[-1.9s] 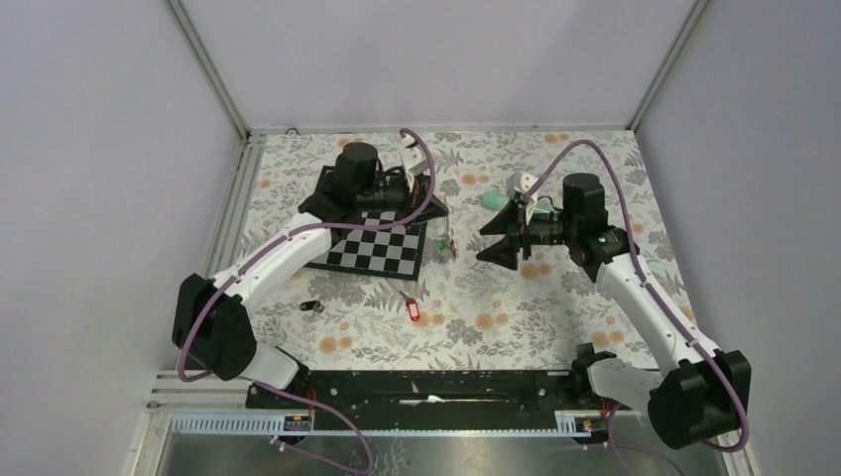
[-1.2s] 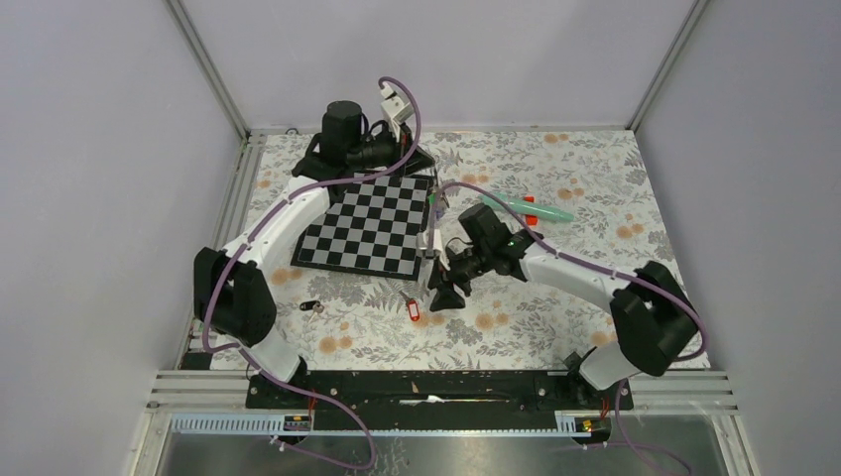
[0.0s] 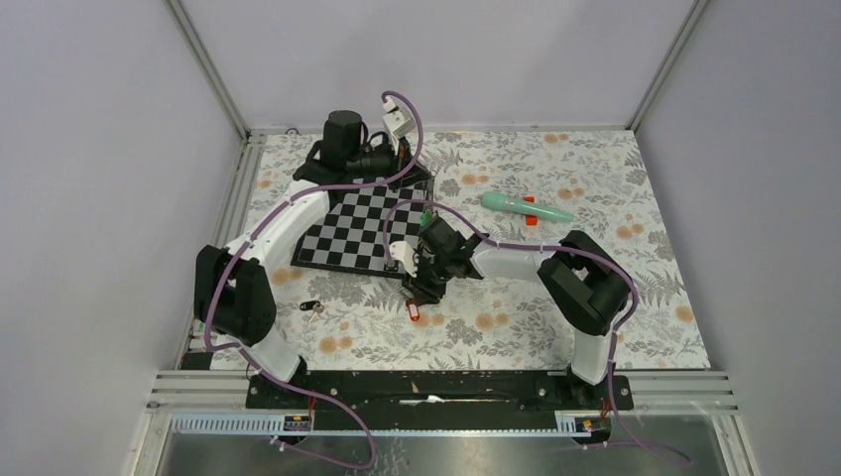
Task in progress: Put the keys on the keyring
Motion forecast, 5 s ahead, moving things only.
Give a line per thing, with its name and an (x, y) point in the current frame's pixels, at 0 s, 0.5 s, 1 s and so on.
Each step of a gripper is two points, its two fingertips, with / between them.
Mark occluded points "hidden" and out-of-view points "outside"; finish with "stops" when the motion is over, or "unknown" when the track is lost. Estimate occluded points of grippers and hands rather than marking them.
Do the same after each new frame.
key with red tag: (411, 306) (411, 306) (414, 307) (423, 309) (433, 311) (444, 314) (444, 314) (444, 314) (444, 314) (444, 314) (446, 304)
keyring with green, blue and black tagged keys: (428, 210) (429, 213) (429, 216) (429, 220) (430, 226) (432, 231) stops
robot's left gripper: (431, 175)/(431, 175) (431, 177)/(431, 177) (429, 181)/(429, 181) (427, 185)/(427, 185) (429, 191)/(429, 191) (433, 196)/(433, 196) stops
robot's right gripper: (416, 304)/(417, 295) (417, 300)/(417, 300) (416, 298)/(416, 298) (421, 293)/(421, 293) (449, 310)/(449, 310) stops

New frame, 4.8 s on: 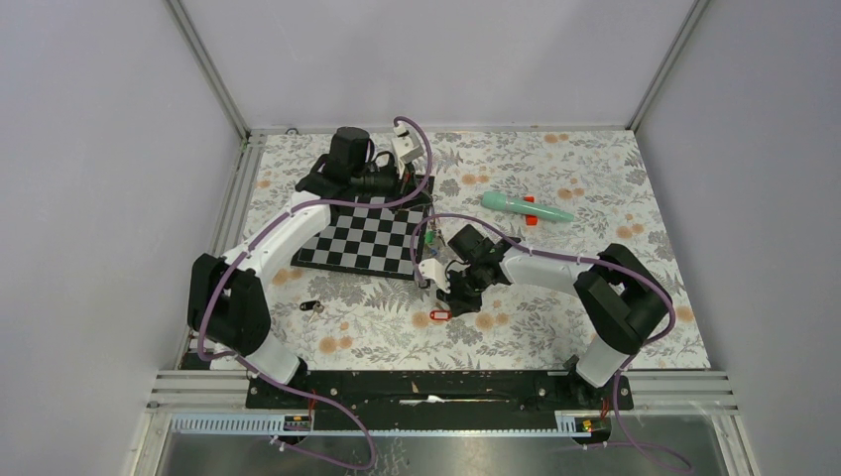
key with red tag: (444, 314) (447, 291) (457, 269) (478, 245) (485, 234) stops
keyring with green, blue and black tagged keys: (434, 234) (429, 240) (429, 247) (438, 256) stops
robot's left gripper: (433, 200)/(433, 200) (429, 203)/(429, 203) (434, 220)/(434, 220) (441, 234)/(441, 234) (442, 230)/(442, 230) (443, 229)/(443, 229) (443, 230)/(443, 230) stops
robot's right gripper: (454, 314)/(454, 314) (452, 302)/(452, 302) (459, 263)/(459, 263) (455, 235)/(455, 235) stops

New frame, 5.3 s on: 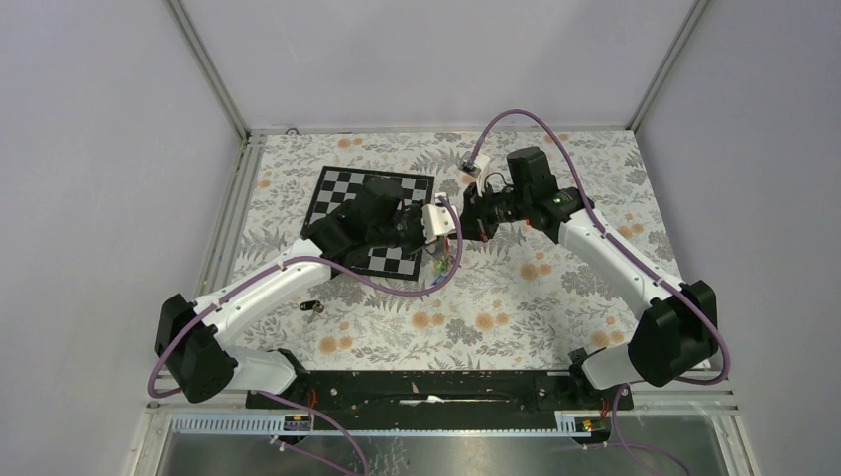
key with red tag: (480, 231) (466, 238) (452, 244) (452, 252) (451, 264) (451, 272) (459, 270) (462, 270) (461, 270) (466, 270) (473, 271)
keyring with green, blue and black tagged keys: (443, 262) (443, 262) (443, 263) (443, 270) (447, 279) (447, 284) (453, 285) (457, 286) (456, 285) (458, 284) (463, 285)
robot's left gripper: (444, 238)/(444, 238) (444, 240)/(444, 240) (445, 241)/(445, 241) (447, 246)/(447, 246) (449, 256)/(449, 256) (449, 260)/(449, 260) (458, 254)/(458, 254) (460, 255)/(460, 255) (459, 253)/(459, 253) (459, 251)/(459, 254) (462, 235)/(461, 258)
robot's right gripper: (450, 234)/(450, 234) (449, 234)/(449, 234) (450, 233)/(450, 233) (450, 235)/(450, 235) (456, 248)/(456, 247) (461, 253)/(463, 244) (462, 262)/(463, 248) (461, 257)/(462, 249) (461, 255)/(461, 252) (462, 253)/(462, 253) (477, 253)/(477, 253)

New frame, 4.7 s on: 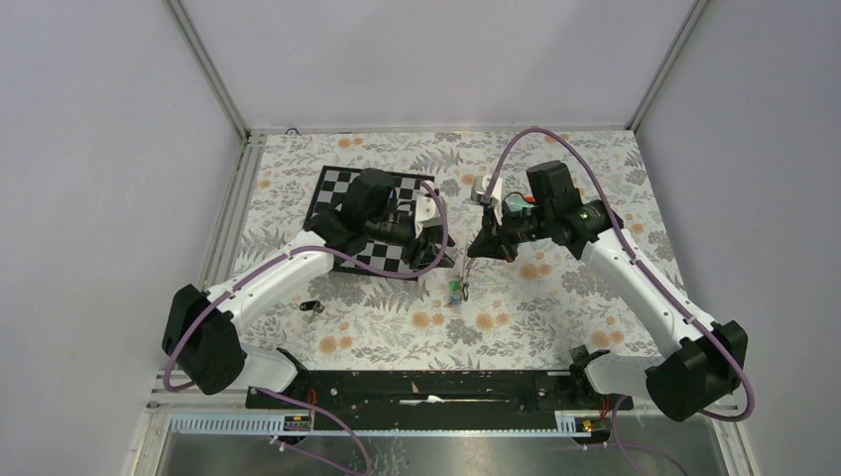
robot's left gripper: (455, 245)/(455, 263) (470, 244)/(468, 261) (475, 248)/(474, 255) (476, 251)/(476, 251) (468, 255)/(468, 255) (467, 251)/(467, 251) stops
robot's right gripper: (468, 252)/(468, 252) (479, 254)/(479, 254) (478, 253)/(478, 253) (478, 254)/(478, 254) (474, 252)/(478, 239) (470, 259)/(473, 249) (472, 258)/(472, 256) stops

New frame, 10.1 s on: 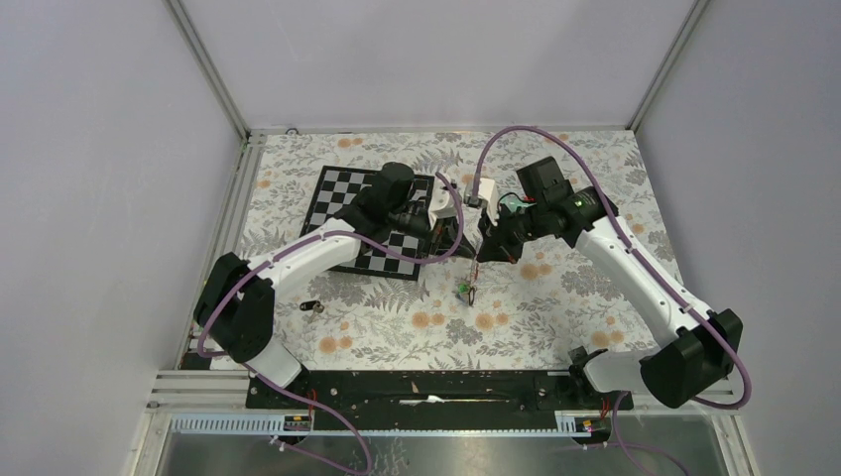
key with red tag: (474, 272) (472, 273) (467, 265) (463, 255) (461, 248) (462, 244) (459, 245) (457, 247) stops
keyring with green, blue and black tagged keys: (467, 287) (464, 287) (460, 279) (457, 271) (454, 266) (455, 264) (452, 265) (449, 267) (448, 264) (448, 260) (449, 270)
robot's left gripper: (476, 256)/(476, 256) (473, 257)/(473, 257) (467, 248)/(467, 248) (462, 235)/(462, 235) (458, 229)/(458, 229) stops
robot's right gripper: (478, 258)/(478, 258) (476, 255)/(478, 248) (472, 256)/(480, 235) (472, 247)/(483, 222) (476, 231)/(490, 210) (470, 239)/(477, 221) (462, 234)/(464, 226) (461, 235)/(461, 233) (458, 236)/(458, 236) (454, 238)/(454, 238) (458, 248)/(458, 240)

